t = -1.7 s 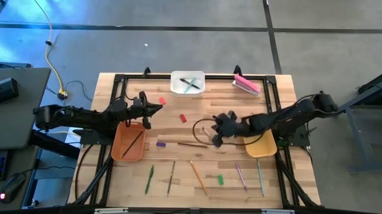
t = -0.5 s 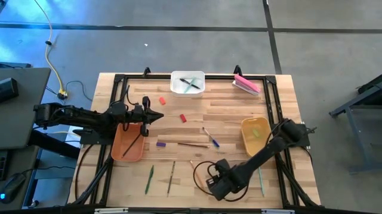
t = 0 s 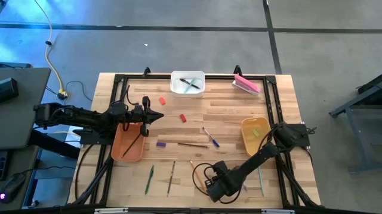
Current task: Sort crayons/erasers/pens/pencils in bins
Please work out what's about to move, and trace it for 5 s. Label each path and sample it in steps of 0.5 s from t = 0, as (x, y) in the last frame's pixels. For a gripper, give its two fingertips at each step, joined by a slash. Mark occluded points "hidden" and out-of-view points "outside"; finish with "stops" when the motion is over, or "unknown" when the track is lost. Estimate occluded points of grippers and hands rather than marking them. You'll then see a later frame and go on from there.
robot's right gripper: (219, 181)/(225, 178) (221, 180)/(222, 179) (230, 165)/(232, 164) (248, 142)/(250, 140) (251, 139)/(253, 138) (252, 138)/(256, 137) (247, 141)/(248, 140) (251, 170)/(251, 170) (256, 178)/(260, 177) (257, 179)/(259, 179) (252, 182)/(252, 182)

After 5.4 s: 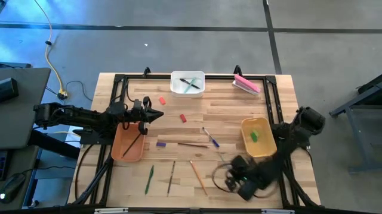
teal pencil: (227, 166) (208, 137) (206, 117) (209, 104) (209, 102) (209, 103) (209, 105) (209, 106) (199, 102) (168, 111) (145, 132)
robot's left gripper: (164, 114)/(164, 114) (164, 114)/(164, 114) (165, 113)/(165, 113) (179, 108)/(179, 108) (200, 99)/(200, 103) (211, 97)/(211, 103) (212, 100)/(212, 103) (211, 101)/(211, 101) (202, 98)/(202, 98) (168, 112)/(168, 112) (146, 130)/(146, 130)
robot's right gripper: (229, 169)/(229, 169) (205, 143)/(205, 142) (206, 121)/(206, 120) (208, 105)/(208, 105) (209, 104)/(209, 104) (208, 106)/(208, 105) (208, 108)/(208, 107) (208, 110)/(207, 107) (207, 112)/(206, 105) (206, 109)/(206, 109) (206, 109)/(206, 109)

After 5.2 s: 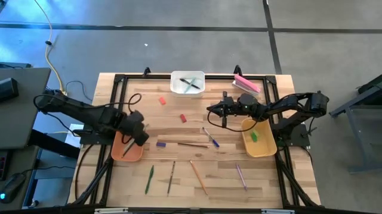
robot's left gripper: (141, 133)/(141, 133) (137, 136)/(137, 136) (136, 136)/(136, 136) (135, 136)/(135, 136) (134, 135)/(136, 137) (150, 128)/(150, 129) (184, 131)/(184, 131) (182, 116)/(182, 116) (175, 110)/(175, 110) (172, 109)/(172, 109) (170, 109)/(170, 109)
robot's right gripper: (207, 109)/(207, 109) (207, 108)/(207, 108) (207, 108)/(207, 108) (207, 108)/(207, 108) (207, 108)/(207, 108) (207, 108)/(207, 108) (207, 109)/(207, 109) (206, 110)/(206, 110) (208, 109)/(208, 109) (214, 110)/(214, 110) (214, 117)/(214, 117)

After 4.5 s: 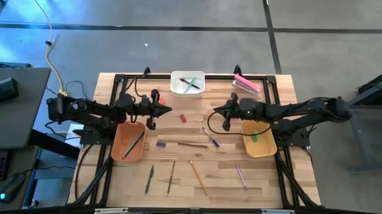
pen with blue cap: (211, 137) (211, 137) (211, 137) (211, 137) (211, 137) (209, 139) (209, 140) (210, 137) (212, 127) (204, 108) (189, 86)
robot's right gripper: (214, 110)/(214, 110) (214, 117)/(214, 117) (211, 127)/(213, 124) (212, 134)/(216, 128) (215, 141)/(220, 136) (215, 143)/(219, 140) (218, 143)/(220, 141) (218, 141)/(219, 140) (217, 135)/(217, 134) (210, 109)/(211, 108) (197, 88)/(198, 87)

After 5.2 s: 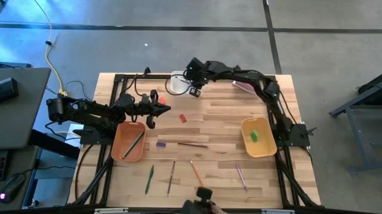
robot's left gripper: (171, 108)/(171, 108) (171, 108)/(171, 108) (171, 108)/(171, 108) (171, 109)/(171, 109) (171, 109)/(171, 109) (174, 113)/(174, 113) (179, 123)/(179, 123) (179, 129)/(179, 129) (170, 137)/(170, 138) (164, 141)/(162, 147) (163, 142)/(162, 145)
robot's right gripper: (194, 85)/(195, 84) (195, 85)/(196, 84) (196, 85)/(197, 83) (190, 79)/(190, 79) (201, 89)/(201, 89) (214, 103)/(214, 103) (214, 111)/(214, 111) stops

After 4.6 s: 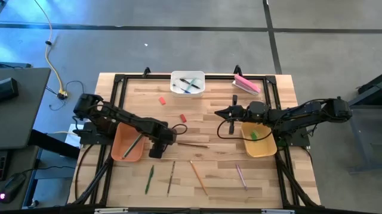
purple eraser: hidden hidden hidden (190, 125) (185, 134) (185, 134) (185, 134) (185, 134) (187, 131) (206, 124) (237, 126)
robot's left gripper: (163, 141)/(162, 147) (163, 143)/(162, 145) (169, 140)/(169, 141) (185, 128)/(185, 129) (188, 121)/(188, 122) (180, 123)/(180, 123) (173, 122)/(173, 122) stops
robot's right gripper: (214, 113)/(214, 113) (214, 113)/(214, 113) (214, 113)/(214, 113) (213, 113)/(213, 113) (204, 125)/(205, 121) (197, 130)/(197, 124) (188, 135)/(187, 129) (187, 134)/(187, 131) (190, 131)/(190, 130) (207, 124)/(207, 124) (241, 126)/(241, 126)

